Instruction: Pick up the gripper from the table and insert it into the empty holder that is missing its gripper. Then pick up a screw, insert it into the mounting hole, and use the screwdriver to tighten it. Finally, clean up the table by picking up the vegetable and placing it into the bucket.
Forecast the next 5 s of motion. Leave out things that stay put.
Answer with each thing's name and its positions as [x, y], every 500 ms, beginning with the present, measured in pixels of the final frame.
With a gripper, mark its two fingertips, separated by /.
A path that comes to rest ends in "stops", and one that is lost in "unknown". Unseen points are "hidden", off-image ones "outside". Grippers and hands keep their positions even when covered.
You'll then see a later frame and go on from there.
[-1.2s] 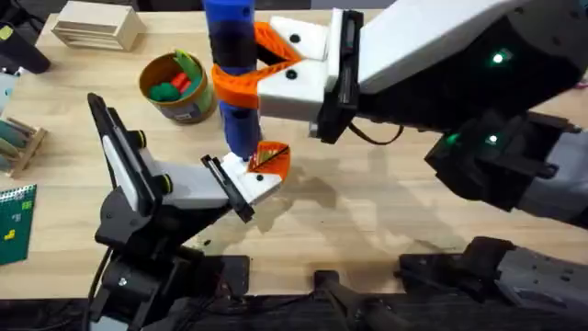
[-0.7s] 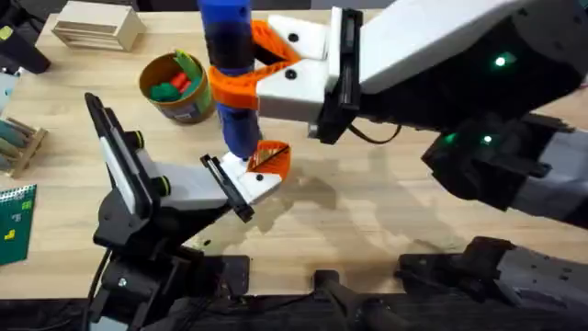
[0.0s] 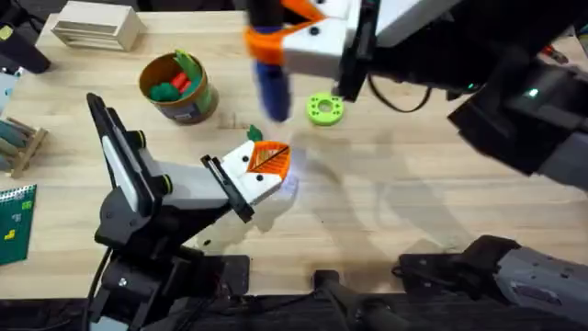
blue electric screwdriver: [267, 32] [390, 80] [410, 103] [407, 100] stops
green toy vegetable: [260, 145] [260, 145] [260, 145] [260, 145] [260, 145] [260, 145] [260, 146] [260, 147] [260, 149] [243, 136] [203, 104]
left gripper: [288, 144]/[289, 147] [288, 144]/[289, 147] [288, 144]/[289, 147] [279, 135]/[300, 159] [267, 126]/[304, 166] [241, 122]/[282, 152] [223, 117]/[259, 147] [234, 129]/[263, 146] [246, 140]/[266, 145] [235, 133]/[251, 130] [196, 102]/[211, 97]
right gripper: [245, 29]/[260, 0] [380, 84]/[390, 70] [401, 109]/[406, 94] [390, 117]/[405, 84] [381, 122]/[402, 75] [375, 123]/[395, 75] [376, 123]/[396, 76] [379, 125]/[399, 77] [382, 126]/[402, 78] stops

